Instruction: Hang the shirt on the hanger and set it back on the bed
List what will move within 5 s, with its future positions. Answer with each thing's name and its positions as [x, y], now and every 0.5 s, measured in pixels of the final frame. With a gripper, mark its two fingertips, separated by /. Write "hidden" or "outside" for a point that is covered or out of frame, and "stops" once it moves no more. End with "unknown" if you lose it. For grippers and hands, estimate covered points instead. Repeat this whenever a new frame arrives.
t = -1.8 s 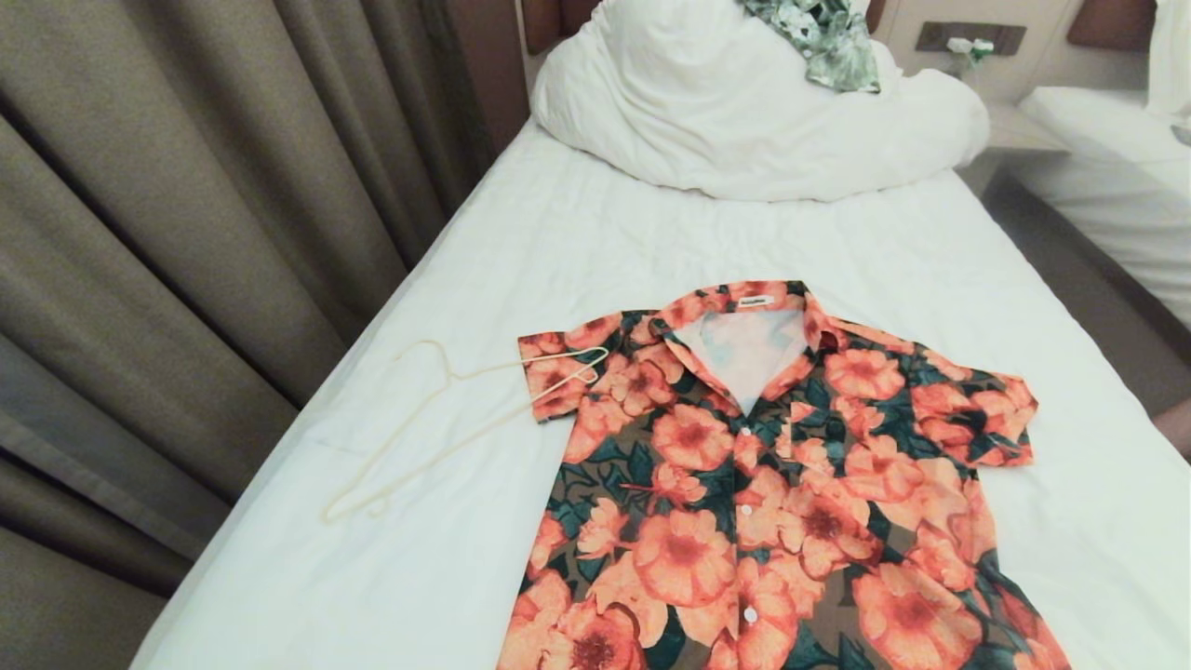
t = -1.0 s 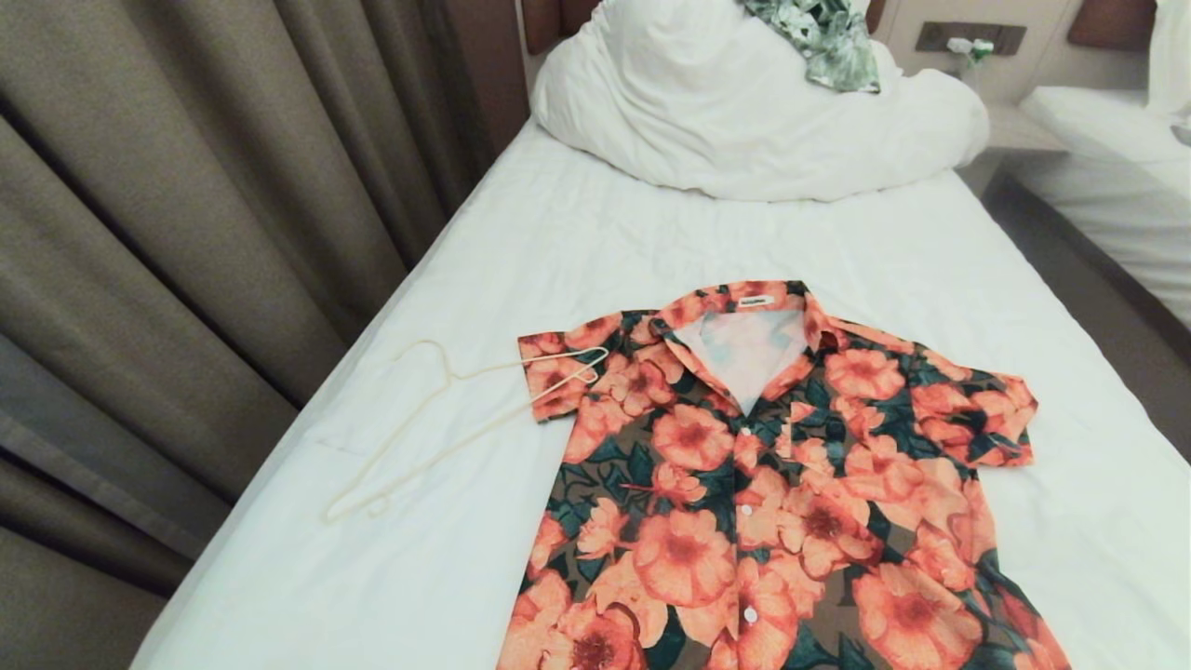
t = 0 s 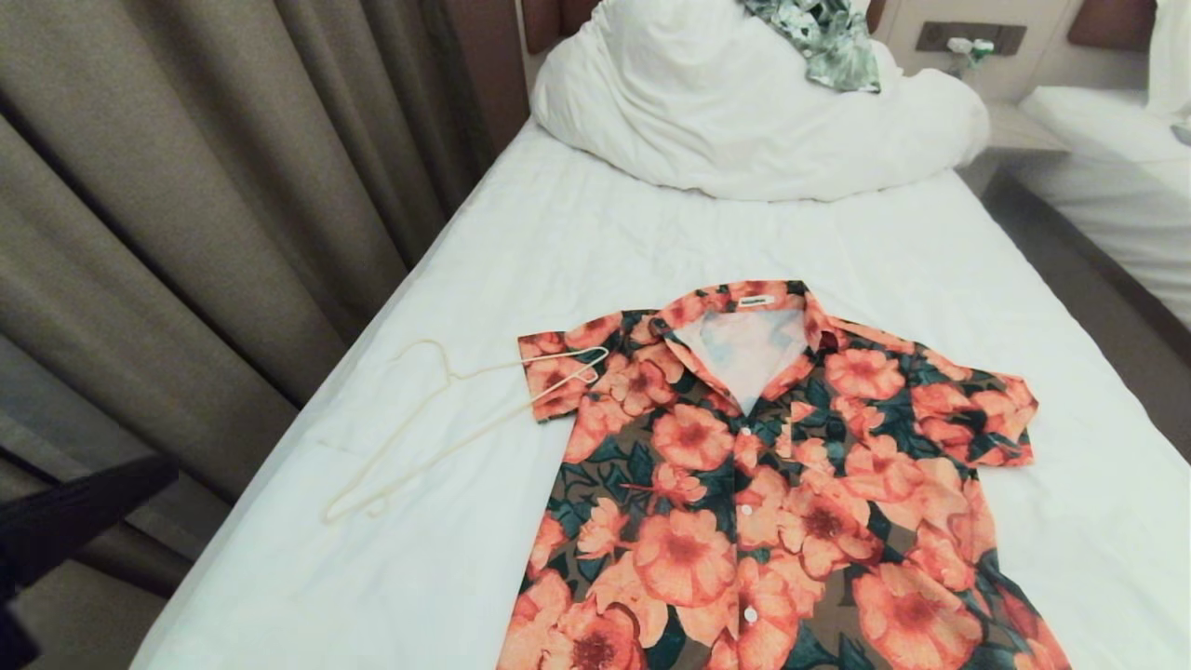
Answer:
cream wire hanger: [462, 419] [462, 419] [462, 419] [462, 419] [463, 419] [464, 419] [465, 419] [470, 420] [471, 411] [455, 379] [463, 324]
robot's left gripper: [178, 465]/[180, 466] [310, 413]/[311, 413] [326, 418]/[327, 418] [345, 435]/[358, 435] [370, 464]/[388, 465] [402, 465]/[420, 467] [428, 458]/[446, 462] [433, 460]/[441, 462] [426, 448]/[427, 448] [403, 429]/[404, 429] [379, 356]/[379, 355]

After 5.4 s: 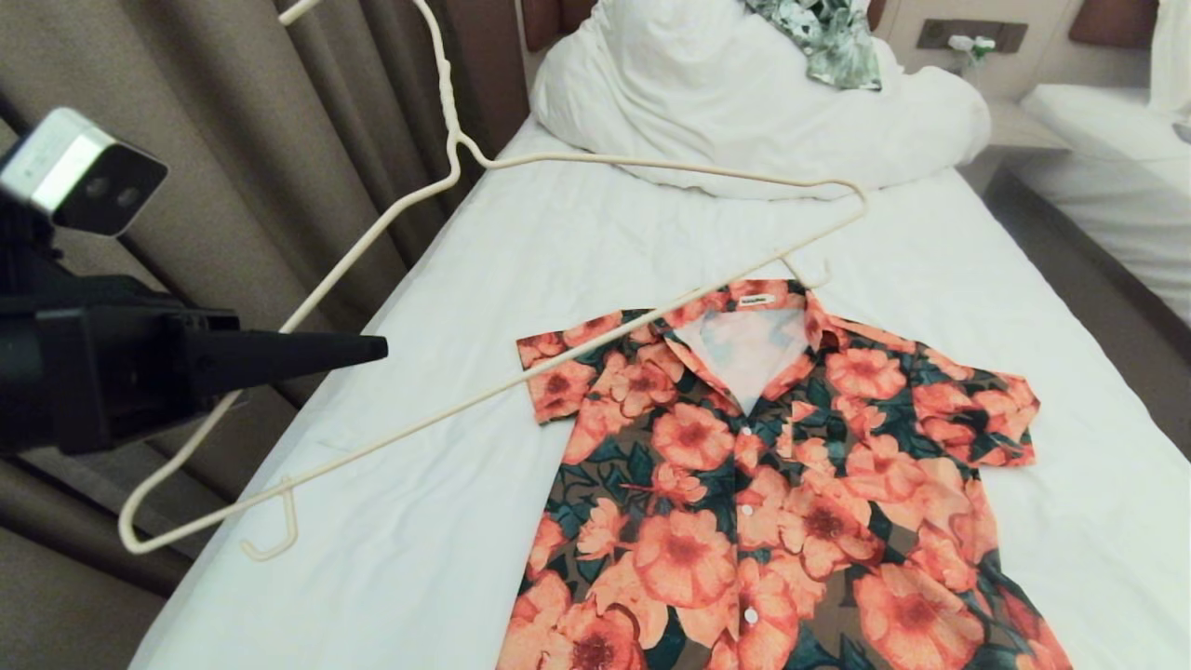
cream wire hanger: [488, 266] [529, 267] [571, 269] [606, 271] [606, 271] [558, 240] [551, 236] [548, 234] [546, 231] [552, 233] [570, 266]
robot's left gripper: [386, 347]/[384, 348] [373, 349]/[369, 353] [394, 367]/[391, 372] [444, 393]/[443, 398] [450, 394]/[448, 399] [441, 348]/[441, 351] [438, 344]/[438, 347] [430, 344]/[430, 347] [431, 347]/[431, 350] [434, 342]/[434, 345] [467, 363]/[468, 366]
robot's right gripper: outside outside outside outside outside [1003, 311]/[1004, 312] [902, 336]/[903, 336] [828, 348]/[851, 354] [774, 330]/[824, 341] [768, 321]/[815, 328] [791, 319]/[792, 319]

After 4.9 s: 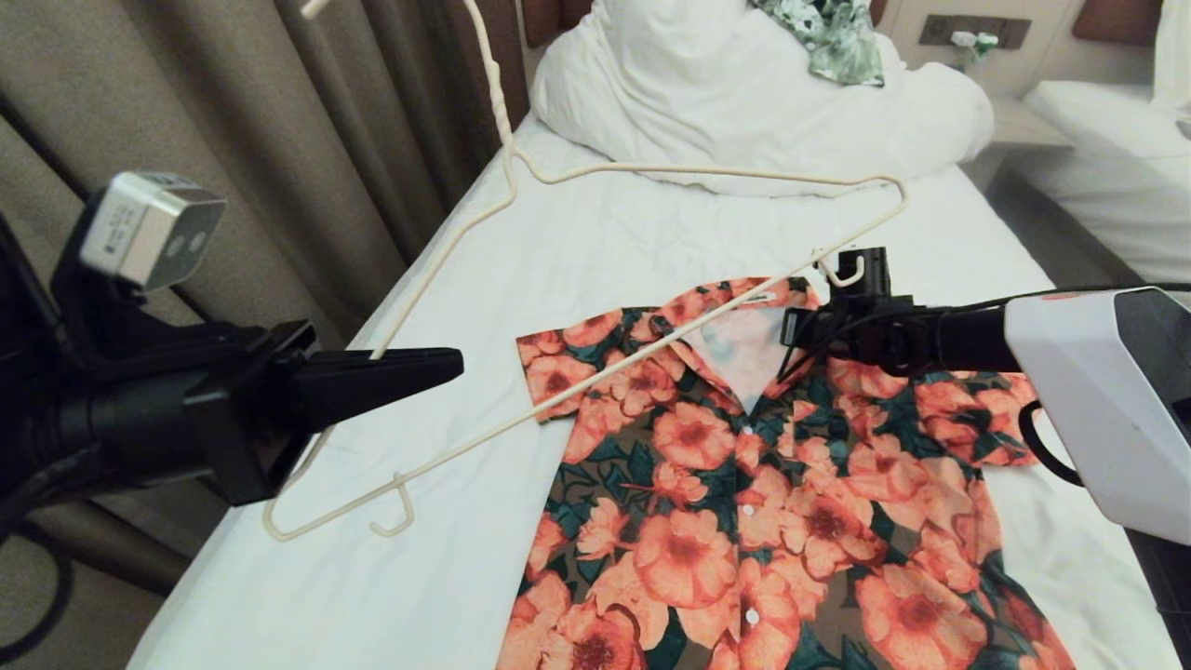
cream wire hanger: [568, 261] [585, 304] [595, 329] [607, 353] [640, 378] [680, 389] [711, 385] [754, 381] [805, 384] [837, 401] [852, 415]
orange floral shirt: [778, 495] [778, 493] [778, 490] [778, 488] [776, 488] [772, 488] [774, 488] [794, 483] [824, 478] [853, 488] [849, 496]
robot's left gripper: [460, 361]/[461, 364] [508, 374]/[509, 376] [517, 384]/[519, 386] [546, 402]/[549, 403] [580, 429]/[583, 431] [615, 453]/[618, 456] [633, 452]/[635, 455] [679, 446]/[683, 449] [731, 470]/[735, 475] [752, 484]/[757, 489] [769, 501]/[774, 506]
robot's right gripper: [789, 321]/[791, 321] [799, 312]/[801, 312] [815, 308]/[816, 308] [804, 295]/[805, 296] [780, 286]/[782, 286] [768, 287]/[770, 287] [761, 279]/[763, 278] [794, 269]/[796, 269] [901, 255]/[903, 254] [990, 323]/[991, 321] [915, 354]/[916, 352]

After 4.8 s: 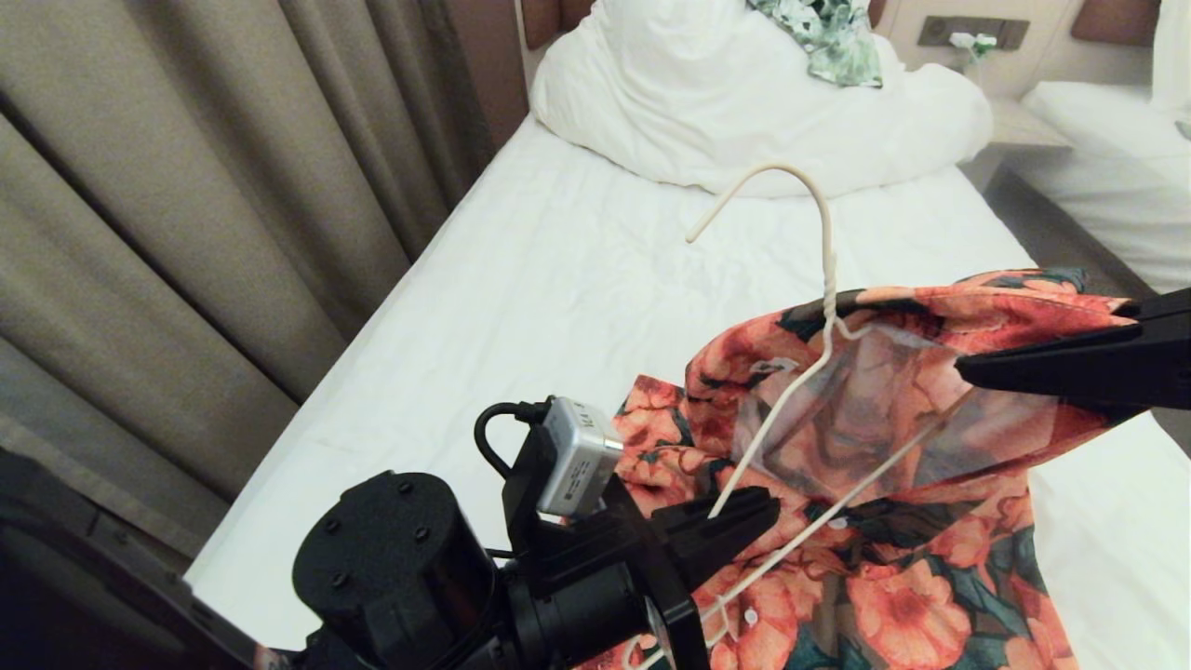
cream wire hanger: [849, 413] [857, 418] [856, 417] [851, 415] [843, 412] [835, 410] [828, 406] [839, 405] [860, 421] [880, 461] [912, 530]
orange floral shirt: [854, 495] [842, 497] [838, 495] [834, 496] [829, 496] [824, 497] [819, 495] [823, 493] [828, 497] [838, 512] [847, 547]
robot's left gripper: [765, 497]/[770, 502] [773, 505]/[778, 510] [772, 503]/[778, 508] [768, 499]/[773, 504] [764, 495]/[769, 500] [762, 493]/[767, 498] [757, 488]/[763, 492] [766, 493]/[771, 497] [784, 516]/[790, 522] [801, 556]/[807, 563] [822, 620]/[828, 628]
robot's right gripper: [959, 354]/[959, 351] [879, 377]/[880, 374] [868, 399]/[869, 396] [852, 462]/[880, 375] [903, 583]/[925, 427] outside/[1016, 477] outside/[1128, 548] [1175, 437]/[1175, 434] [1144, 371]/[1144, 369] [1096, 367]/[1096, 364] [1115, 396]/[1109, 376]

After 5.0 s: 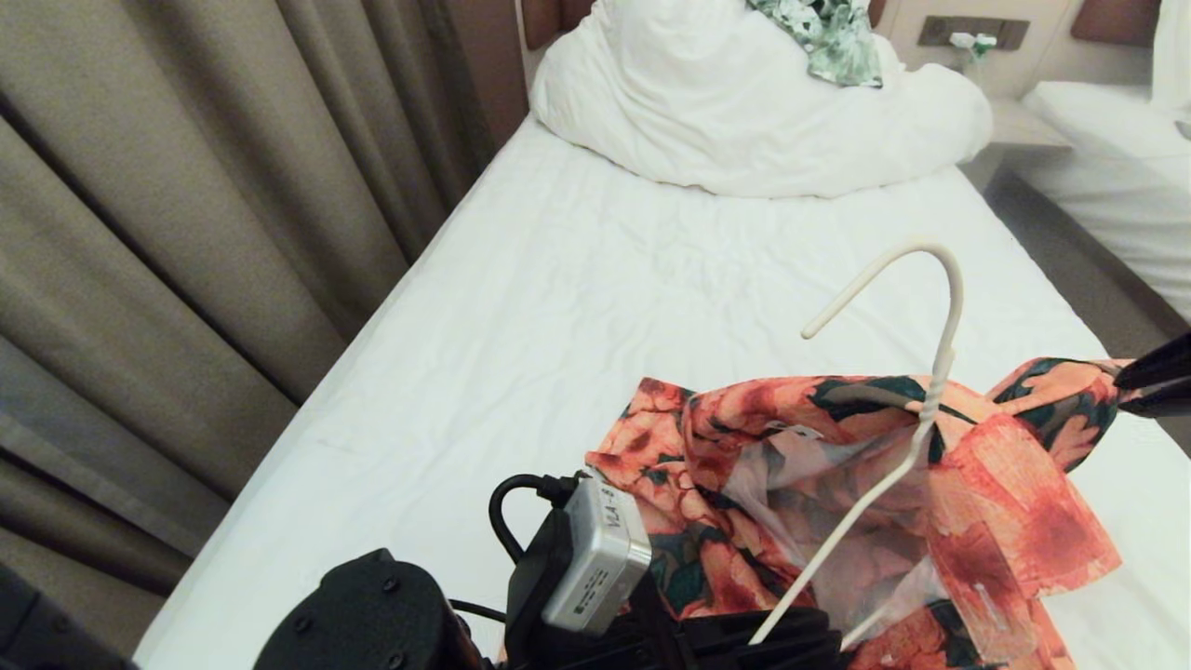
cream wire hanger: [912, 530] [914, 535] [915, 539] [910, 534] [903, 517] [904, 493] [929, 467] [946, 450] [942, 440] [910, 403] [925, 418]
orange floral shirt: [847, 547] [844, 548] [842, 549] [838, 547] [835, 542] [840, 540] [865, 542] [875, 548] [871, 548] [863, 534] [860, 540]
robot's left gripper: [822, 620]/[828, 628] [824, 629]/[830, 637] [824, 626]/[830, 634] [822, 628]/[829, 636] [815, 609]/[821, 617] [801, 586]/[807, 594] [777, 532]/[782, 539] [747, 485]/[765, 507] [684, 407]/[752, 478] [629, 349]/[668, 376] [592, 327]/[594, 327]
robot's right gripper: [1115, 396]/[1109, 376] [1057, 448]/[1018, 321] [979, 493]/[928, 331] [951, 561]/[876, 377] [955, 572]/[874, 387] [937, 504]/[901, 426] [968, 487]/[963, 477] [967, 498]/[962, 488] [959, 500]/[954, 490] [949, 441]/[945, 434] [895, 436]/[893, 428]

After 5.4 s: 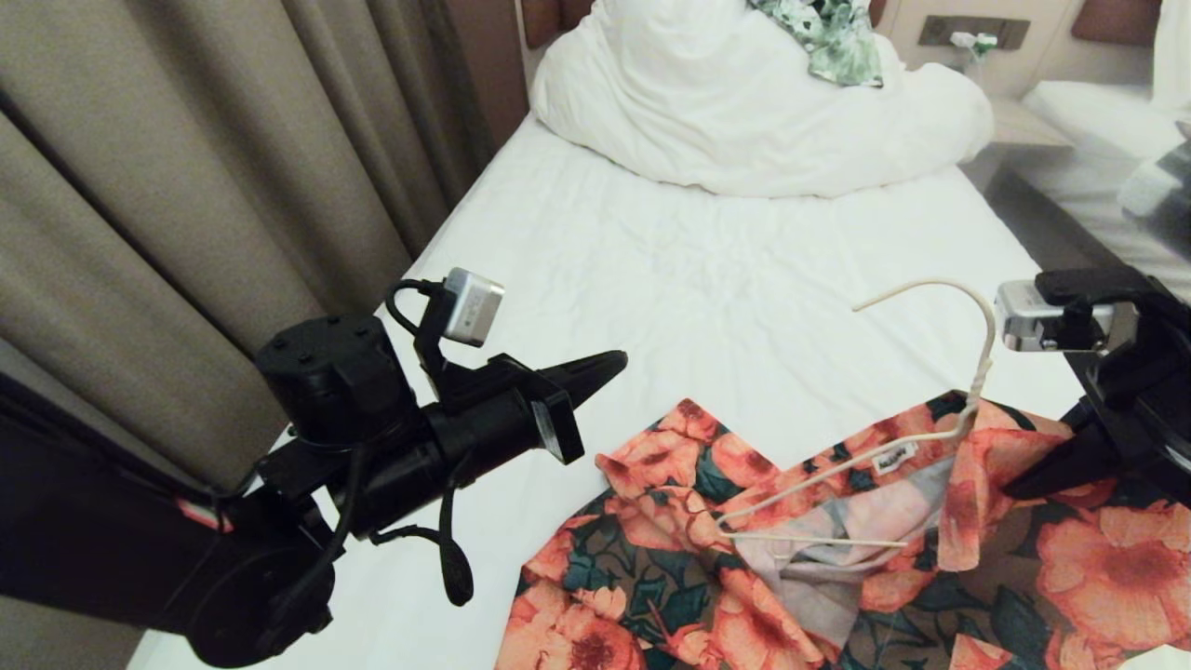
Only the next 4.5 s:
cream wire hanger: [958, 456] [965, 484] [973, 488] [990, 486] [1009, 478] [1006, 475] [999, 465] [1001, 462] stops
robot's left gripper: [620, 359]/[621, 359] [673, 439]/[674, 439] [730, 526]/[732, 527] [732, 507]/[734, 508] [771, 502]/[773, 503] [811, 527]/[812, 528] [763, 523]/[799, 554] [718, 483]/[782, 534] [725, 478]/[799, 535] [754, 493]/[801, 529]
robot's right gripper: [991, 483]/[989, 477] [986, 504]/[985, 500] [991, 512]/[990, 508] [1016, 511]/[1015, 507] [1029, 507]/[1029, 504] [1013, 503]/[1012, 500] [998, 490]/[998, 487] [1000, 480]/[1000, 478] stops

